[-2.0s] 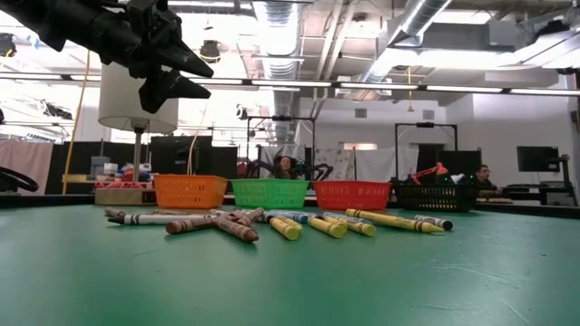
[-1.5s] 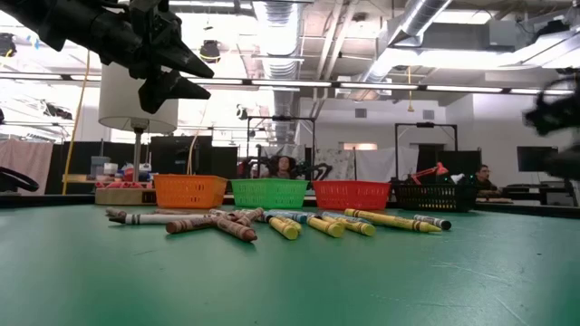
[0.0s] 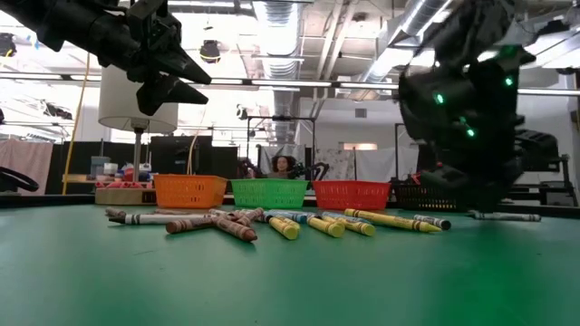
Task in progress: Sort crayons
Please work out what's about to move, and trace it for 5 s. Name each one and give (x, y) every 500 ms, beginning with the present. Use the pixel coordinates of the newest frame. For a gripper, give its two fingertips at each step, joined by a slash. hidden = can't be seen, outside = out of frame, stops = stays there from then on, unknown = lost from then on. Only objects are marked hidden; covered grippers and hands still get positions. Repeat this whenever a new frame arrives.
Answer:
black crayon with grey wrapper: (503, 216) (509, 217) (510, 217) (510, 217) (510, 217) (452, 199) (379, 158) (343, 135) (342, 144) (349, 181) hidden
robot's left gripper: (204, 115)/(207, 99) (203, 118)/(206, 102) (201, 119)/(204, 103) (201, 121)/(203, 105) (198, 125)/(200, 109) stops
robot's right gripper: (486, 211)/(486, 211) (481, 170)/(481, 169) (504, 180)/(495, 179) (510, 208)/(501, 205) (519, 233)/(512, 230) (474, 217)/(474, 217) (339, 134)/(339, 134) (360, 143)/(360, 143) (340, 139)/(341, 139) (347, 179)/(348, 179) (344, 176)/(353, 177)

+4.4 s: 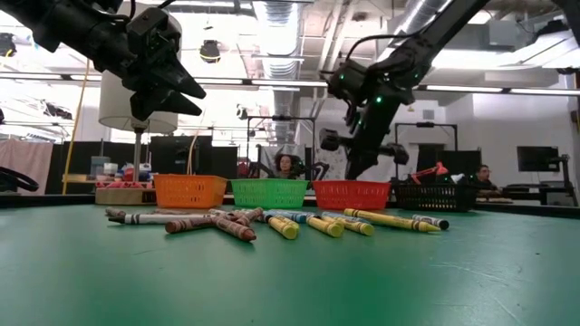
black crayon with grey wrapper: (430, 222) (430, 222) (430, 222) (430, 222) (436, 222) (444, 223) (442, 218) (412, 187) (357, 143) (350, 151) (355, 169)
robot's right gripper: (347, 179)/(347, 180) (347, 179)/(355, 180) (348, 143)/(356, 146) (391, 173)/(402, 175) (424, 212)/(438, 211) (431, 222)/(444, 222) (441, 224)/(442, 223) (398, 184)/(398, 184) (340, 129)/(340, 129) (347, 147)/(347, 147) (355, 159)/(355, 159)

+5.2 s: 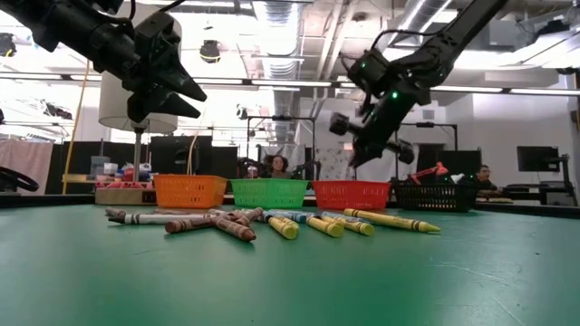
blue crayon: hidden hidden hidden hidden hidden (388, 216) (371, 197) (323, 149) (287, 127) (279, 147) (272, 167)
robot's left gripper: (196, 129)/(202, 115) (195, 131)/(201, 118) (195, 131)/(201, 118) (195, 131)/(201, 118) (195, 135)/(202, 122) (200, 142)/(208, 129) (203, 138)/(210, 124) (204, 137)/(211, 123) (206, 134)/(213, 119) stops
robot's right gripper: (351, 169)/(351, 169) (350, 177)/(355, 179) (337, 148)/(342, 151) (352, 150)/(357, 155) (359, 202)/(364, 203) (361, 222)/(366, 223) (357, 211)/(358, 211) (300, 129)/(300, 129) (278, 119)/(278, 119) (265, 143)/(265, 143) (269, 162)/(272, 162)

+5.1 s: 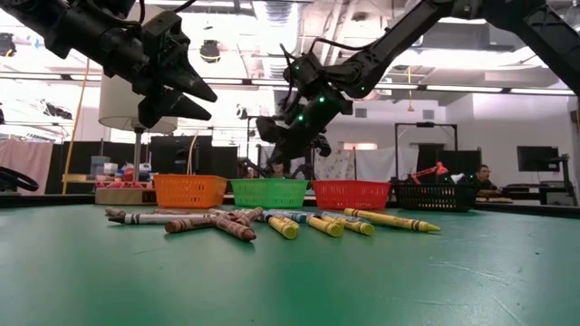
robot's right gripper: (269, 162)/(273, 163) (273, 142)/(278, 143) (333, 142)/(337, 144) (366, 184)/(372, 186) (383, 211)/(389, 212) (374, 208)/(380, 209) (371, 206)/(378, 207) (371, 205)/(377, 207) (372, 204)/(378, 205) (373, 216)/(379, 218) (389, 223)/(392, 223)

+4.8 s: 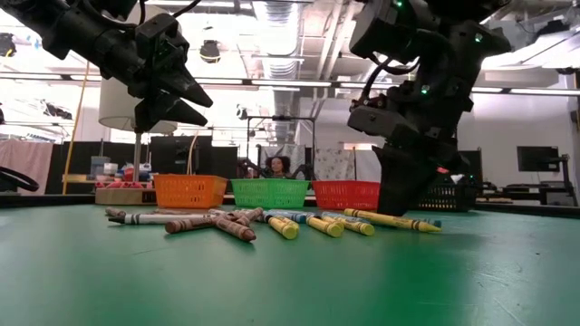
blue crayon: (405, 220) (402, 217) (358, 190) (293, 147) (284, 128) (268, 152) hidden hidden hidden hidden hidden
robot's right gripper: (385, 221)/(391, 222) (390, 222)/(390, 222) (337, 185)/(337, 185) (284, 140)/(284, 141) (283, 120)/(283, 120) (266, 149)/(266, 149) (270, 178)/(272, 178) (271, 165)/(275, 166) (322, 108)/(327, 111) (354, 171)/(360, 172) (350, 201)/(357, 203)

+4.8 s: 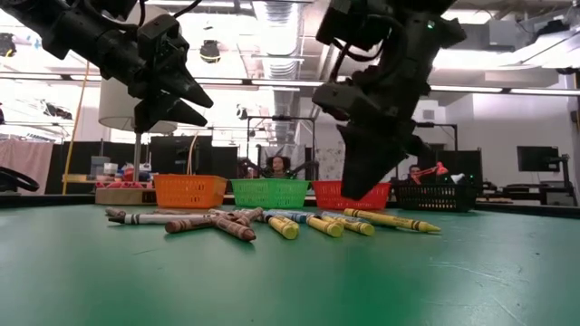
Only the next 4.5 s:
blue crayon: hidden (371, 216) (375, 216) (367, 208) (328, 179) (290, 145) (271, 154) hidden hidden hidden
robot's right gripper: (347, 197)/(354, 200) (356, 215)/(363, 217) (368, 226)/(372, 227) (355, 212)/(355, 212) (315, 177)/(315, 177) (277, 133)/(277, 133) (266, 149)/(266, 149) (264, 171)/(264, 171) (266, 173)/(270, 174) (281, 146)/(285, 147)

